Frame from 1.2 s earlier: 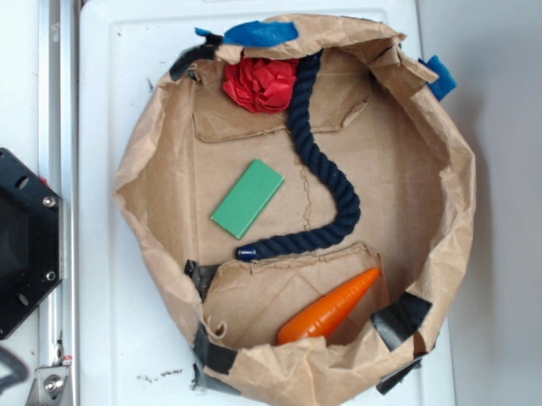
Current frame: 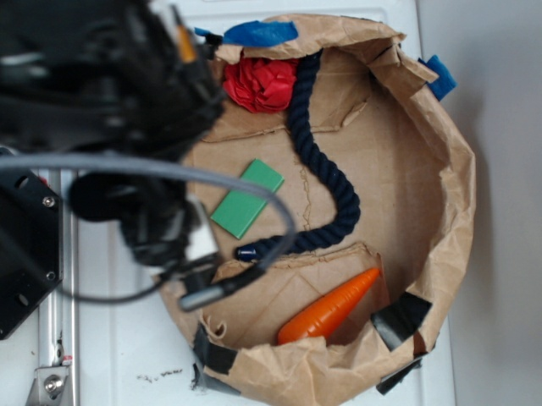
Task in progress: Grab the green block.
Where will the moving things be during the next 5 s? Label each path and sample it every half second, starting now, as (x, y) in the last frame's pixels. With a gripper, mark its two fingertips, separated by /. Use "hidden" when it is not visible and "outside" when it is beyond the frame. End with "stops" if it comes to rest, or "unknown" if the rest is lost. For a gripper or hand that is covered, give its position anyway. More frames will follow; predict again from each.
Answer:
robot's right gripper: (156, 142)/(186, 259) (214, 125)/(265, 215) (226, 148)/(277, 222) (227, 148)/(277, 222) (245, 152)/(299, 220) (277, 166)/(332, 236) (291, 190)/(346, 261) (256, 205)/(302, 275) (241, 178)/(285, 246) (241, 172)/(282, 239) (246, 177)/(291, 236)

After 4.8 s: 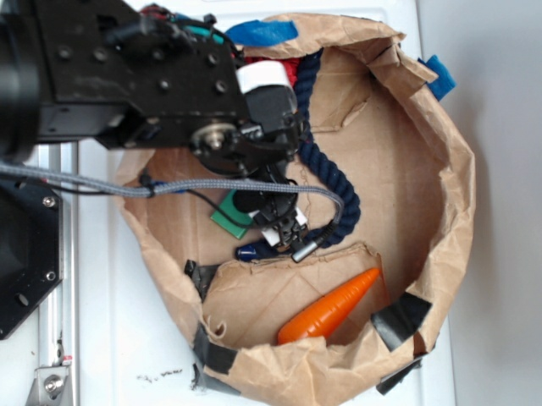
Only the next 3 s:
green block: (247, 198) (247, 198) (249, 200) (250, 201) (252, 197) (258, 188) (264, 179)
robot's right gripper: (243, 173)/(285, 238) (249, 183)/(297, 238) (261, 185)/(299, 231) (264, 190)/(296, 229) (260, 191)/(291, 232) (274, 186)/(306, 237) (295, 173)/(328, 231)

